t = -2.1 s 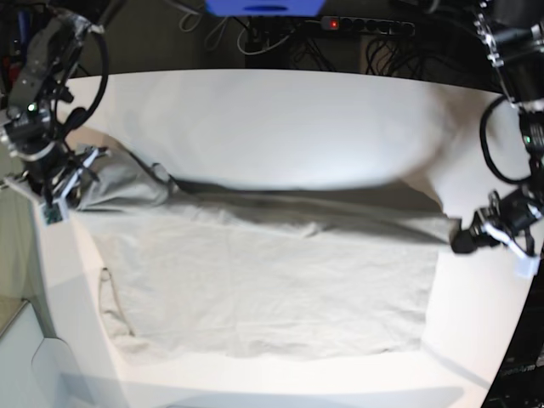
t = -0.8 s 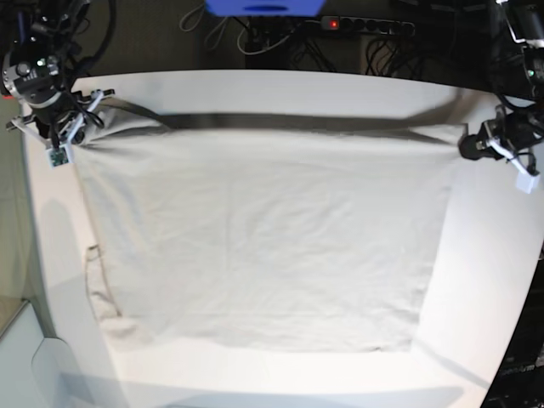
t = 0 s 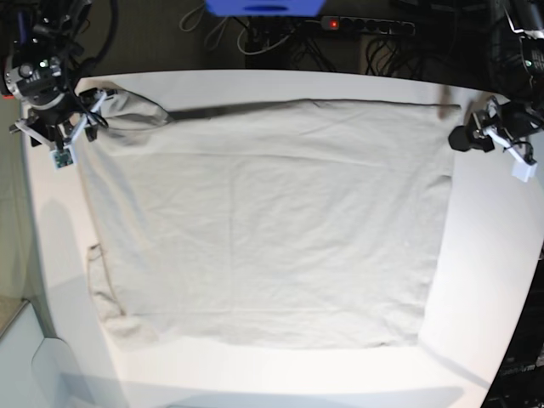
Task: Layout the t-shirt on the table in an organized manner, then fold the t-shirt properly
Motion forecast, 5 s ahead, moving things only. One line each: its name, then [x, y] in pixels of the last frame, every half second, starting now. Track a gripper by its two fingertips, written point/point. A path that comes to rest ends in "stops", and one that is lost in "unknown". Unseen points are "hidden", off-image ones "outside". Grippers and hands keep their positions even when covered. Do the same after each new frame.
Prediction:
light grey t-shirt: [264, 219] [264, 219] [264, 219] [268, 218] [280, 215] [291, 203] stops
robot's left gripper: [470, 143]/[453, 148] [514, 158]/[500, 168] [443, 238]/[429, 249] [395, 241]/[395, 241] [443, 220]/[443, 220] [471, 211]/[471, 211] [470, 226]/[470, 227] [463, 246]/[463, 246] [459, 210]/[453, 213] [469, 223]/[453, 229] [467, 206]/[452, 211]
robot's right gripper: [94, 138]/[68, 146] [69, 153]/[44, 158] [115, 223]/[91, 229] [120, 249]/[119, 249] [148, 224]/[147, 224] [152, 238]/[151, 239] [154, 253]/[153, 254] [175, 335]/[164, 339] [147, 335]/[126, 334] [166, 268]/[147, 272] [161, 258]/[141, 263]

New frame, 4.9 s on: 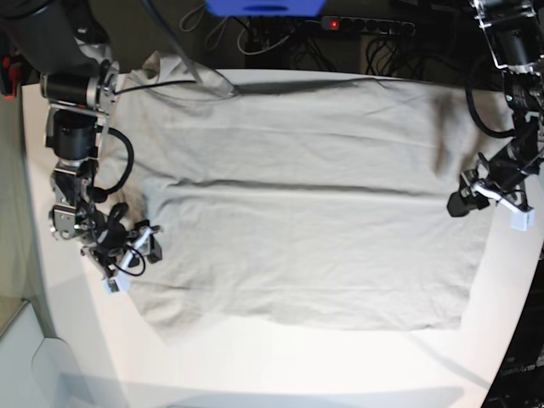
light grey t-shirt: [293, 201] [288, 201] [280, 202] [280, 202] [278, 206] [277, 212] stops
robot's left gripper: [468, 209]/[452, 215] [466, 199]/[451, 204] [466, 197]/[451, 203] [477, 198]/[462, 203] [478, 199]/[462, 204] [477, 197]/[461, 202] [455, 169]/[439, 173] [447, 150]/[446, 150] [452, 151]/[452, 151] [456, 151]/[456, 151] [459, 149]/[459, 149]
robot's right gripper: [162, 259]/[142, 263] [118, 272]/[98, 269] [109, 309]/[89, 306] [150, 257]/[148, 257] [152, 189]/[151, 189] [141, 222]/[140, 223] [145, 192]/[144, 192] [151, 165]/[150, 166] [157, 139]/[155, 140] [130, 135]/[128, 136] [143, 102]/[141, 102]

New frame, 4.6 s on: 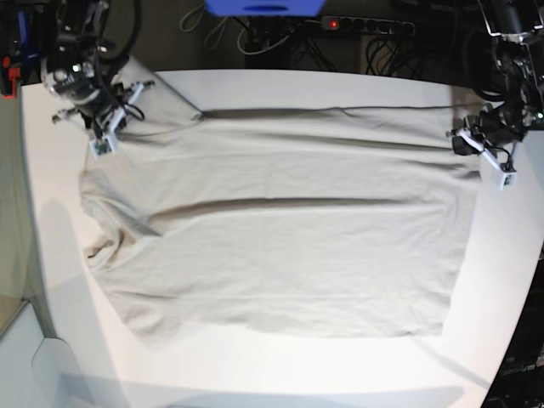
light grey t-shirt: [275, 215] [276, 212] [277, 209] [278, 207] [279, 206] [280, 205] [280, 205] [282, 205] stops
robot's left gripper: [457, 150]/[457, 150] [464, 148]/[463, 148] [472, 148]/[472, 148] [494, 183]/[494, 183] [495, 194]/[495, 194] [472, 268]/[472, 268] [411, 268]/[411, 268] [437, 265]/[437, 266] [449, 261]/[449, 261] [482, 253]/[481, 253] [522, 165]/[500, 168]
robot's right gripper: [125, 128]/[123, 128] [153, 101]/[151, 101] [162, 83]/[161, 84] [130, 169]/[128, 169] [125, 160]/[124, 160] [113, 167]/[112, 168] [105, 171]/[103, 171] [110, 175]/[108, 176] [113, 179]/[111, 179] [109, 177]/[90, 186] [121, 149]/[91, 164]

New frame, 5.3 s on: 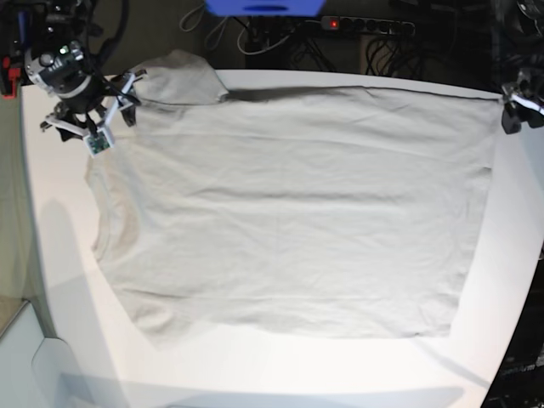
light grey t-shirt: [286, 204] [286, 204] [286, 204] [286, 204] [286, 204] [286, 204] [286, 204] [286, 204] [284, 210] [282, 216] [280, 226]
robot's left gripper: [529, 129]/[507, 133] [526, 134]/[499, 134] [511, 115]/[486, 117] [495, 118]/[486, 120] [491, 121]/[490, 121] [490, 121]/[490, 121] [490, 121]/[489, 121] [490, 121]/[489, 121] [490, 122]/[489, 122] [496, 131]/[495, 131] [505, 167]/[504, 167]
robot's right gripper: [133, 126]/[103, 140] [115, 118]/[85, 127] [112, 105]/[81, 113] [120, 95]/[90, 104] [141, 87]/[111, 97] [125, 77]/[93, 86] [140, 78]/[106, 87] [149, 79]/[116, 87] [140, 94]/[137, 94] [123, 117]/[121, 118] [96, 153]/[94, 153]

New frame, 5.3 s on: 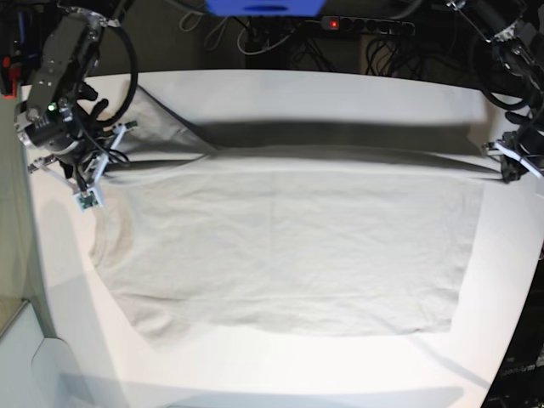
light grey t-shirt: [280, 235] [282, 225] [281, 224] [280, 224] [280, 224] [280, 223] [280, 223] [280, 223] [280, 231] [280, 240] [280, 242]
robot's left gripper: [507, 179]/[506, 179] [499, 158]/[498, 158] [494, 146]/[493, 146] [494, 145]/[493, 145] [494, 145]/[493, 145] [494, 145]/[493, 145] [495, 139]/[494, 139] [494, 139]/[494, 139] [496, 150]/[495, 150] [500, 183]/[499, 183] [503, 193]/[502, 193]
robot's right gripper: [104, 167]/[102, 168] [108, 142]/[106, 142] [116, 135]/[91, 144] [140, 95]/[114, 105] [143, 89]/[118, 98] [157, 90]/[148, 93] [145, 91]/[142, 92] [144, 102]/[141, 103] [123, 156]/[121, 157] [124, 217]/[121, 219] [126, 225]/[123, 226]

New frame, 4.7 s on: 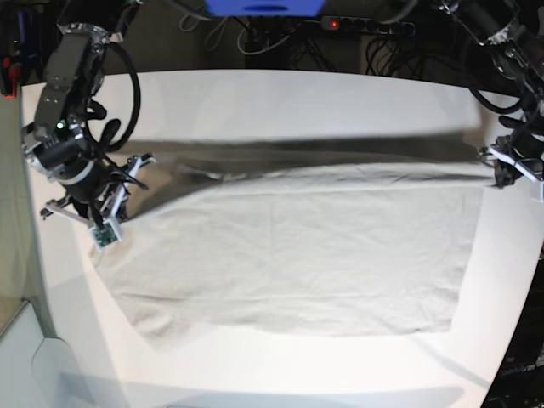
light grey t-shirt: [280, 241] [280, 242] [279, 241] [277, 239] [276, 233] [273, 227] [275, 228] [276, 232] [277, 236] stops
robot's left gripper: [500, 183]/[500, 183] [503, 195]/[502, 195] [502, 195]/[501, 195] [499, 193]/[498, 193] [495, 185]/[494, 185] [492, 181]/[491, 181] [493, 184]/[492, 184] [494, 190]/[493, 190] [490, 189]/[489, 190] [492, 207]/[491, 207] [486, 211]/[485, 211]
robot's right gripper: [125, 218]/[122, 219] [127, 220]/[124, 222] [133, 190]/[130, 191] [147, 142]/[145, 144] [123, 131]/[121, 132] [139, 95]/[137, 96] [171, 116]/[168, 117] [157, 176]/[155, 177] [134, 218]/[132, 219] [139, 213]/[137, 214] [142, 205]/[139, 206]

